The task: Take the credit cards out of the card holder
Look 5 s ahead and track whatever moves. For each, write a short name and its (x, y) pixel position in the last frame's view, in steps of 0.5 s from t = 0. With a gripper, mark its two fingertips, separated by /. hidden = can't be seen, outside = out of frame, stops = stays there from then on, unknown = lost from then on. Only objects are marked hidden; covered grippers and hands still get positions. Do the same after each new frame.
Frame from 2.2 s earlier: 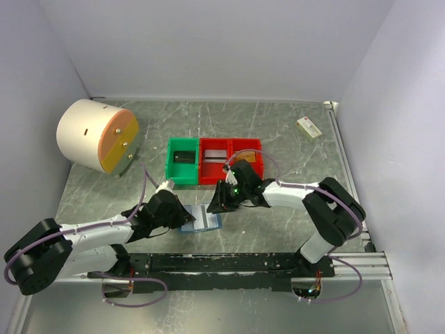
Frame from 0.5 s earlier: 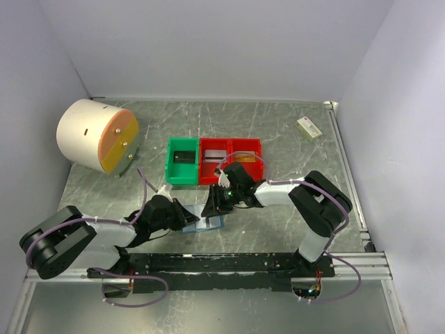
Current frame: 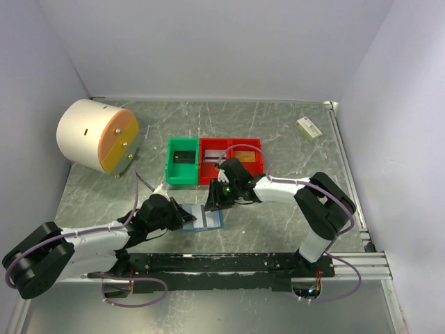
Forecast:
white card with black stripe: (200, 216) (200, 216) (200, 216) (198, 216) (194, 215) (191, 217) (193, 213) (198, 206) (197, 200) (196, 198) (196, 196)
robot's left gripper: (195, 218)/(195, 218) (195, 217)/(195, 217) (194, 219)/(198, 217) (198, 218)/(198, 218) (192, 214)/(192, 214) (189, 218)/(189, 218) (189, 218)/(189, 218) (197, 207)/(197, 207) (195, 202)/(195, 202) stops
robot's right gripper: (205, 209)/(211, 209) (203, 210)/(209, 210) (201, 211)/(205, 212) (200, 211)/(205, 211) (204, 209)/(210, 209) (194, 212)/(199, 212) (200, 207)/(207, 206) (226, 173)/(241, 177) (239, 162)/(253, 168) (215, 184)/(222, 184) (203, 196)/(206, 195)

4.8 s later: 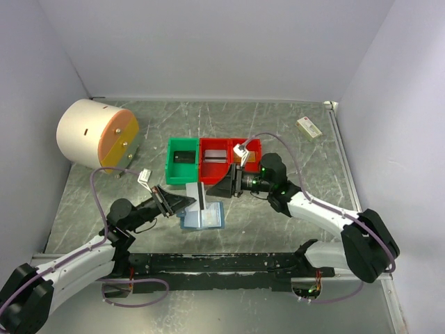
white card with black stripe: (196, 197) (196, 196) (195, 194) (196, 193) (197, 192) (203, 179) (217, 167) (222, 154) (222, 151) (219, 154) hidden
robot's left gripper: (194, 199)/(194, 199) (195, 198)/(195, 198) (193, 201)/(193, 201) (193, 200)/(193, 200) (194, 200)/(194, 200) (188, 200)/(195, 197) (177, 203)/(191, 198) (173, 202)/(188, 196) (169, 202)/(184, 196) (169, 204)/(184, 197) (168, 205)/(185, 200)
robot's right gripper: (207, 192)/(211, 191) (200, 195)/(200, 195) (200, 195)/(200, 195) (199, 194)/(200, 194) (198, 194)/(198, 194) (204, 180)/(204, 180) (218, 166)/(219, 166) (223, 154)/(224, 154) (222, 151)/(223, 151) (220, 156)/(221, 155) (215, 160)/(215, 159)

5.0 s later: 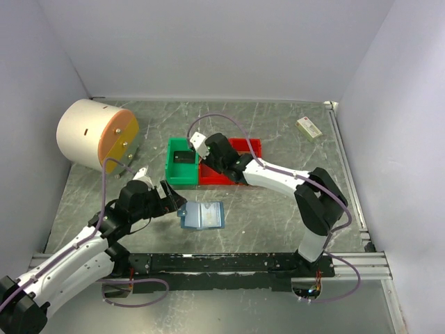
robot's right gripper: (215, 160)/(216, 159) (216, 157)/(216, 156) (215, 149)/(215, 149) (216, 153)/(216, 152) (216, 157)/(218, 150) (213, 156)/(216, 149) (209, 148)/(213, 144) (210, 162)/(213, 161) (211, 166)/(214, 165) (212, 163)/(215, 162) (207, 160)/(214, 158)

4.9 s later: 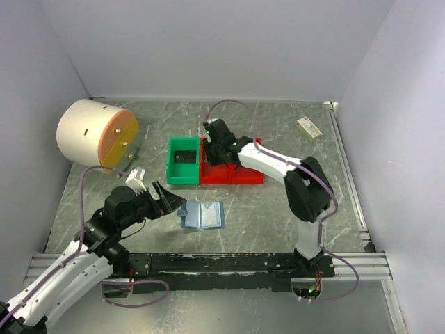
robot's left gripper: (171, 205)/(184, 199) (170, 204)/(186, 199) (172, 217)/(187, 210) (175, 217)/(187, 212) (178, 217)/(186, 214) (179, 220)/(183, 219) (181, 218)/(182, 217) (180, 220)/(181, 220) (181, 222)/(181, 222) stops
robot's right gripper: (208, 162)/(214, 160) (211, 177)/(224, 175) (214, 198)/(221, 199) (210, 208)/(216, 209) (210, 212)/(216, 212) (208, 209)/(213, 210) (209, 210)/(215, 210) (207, 211)/(213, 211) (207, 208)/(213, 209) (209, 210)/(215, 210) (205, 210)/(210, 210)

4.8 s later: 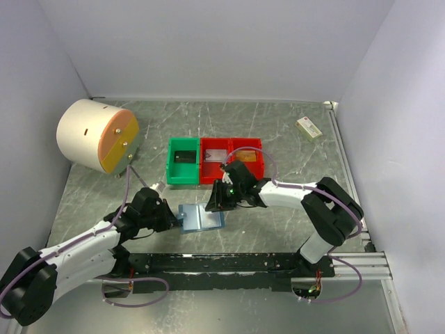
robot's right gripper: (206, 210)/(211, 210) (209, 207)/(215, 208) (208, 210)/(215, 210) (208, 210)/(215, 210) (209, 209)/(216, 208) (212, 214)/(219, 214) (213, 211)/(221, 210) (211, 214)/(217, 213) stops

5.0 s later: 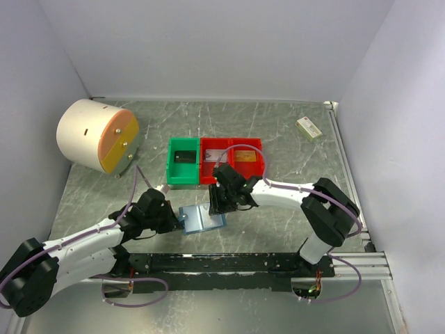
robot's left gripper: (182, 227)/(182, 227) (182, 227)/(182, 227) (182, 227)/(182, 227) (184, 226)/(184, 226) (180, 225)/(182, 225) (173, 219)/(181, 216) (187, 222)/(193, 221) (182, 224)/(190, 222) (176, 214)/(183, 209) (177, 204)/(186, 195) (181, 205)/(192, 197)
robot's right gripper: (210, 214)/(217, 213) (209, 214)/(215, 214) (208, 213)/(213, 213) (203, 212)/(208, 211) (188, 217)/(194, 217) (194, 205)/(201, 205) (198, 211)/(204, 211) (199, 218)/(205, 218) (201, 218)/(208, 218) (205, 214)/(211, 213) (208, 207)/(214, 205)

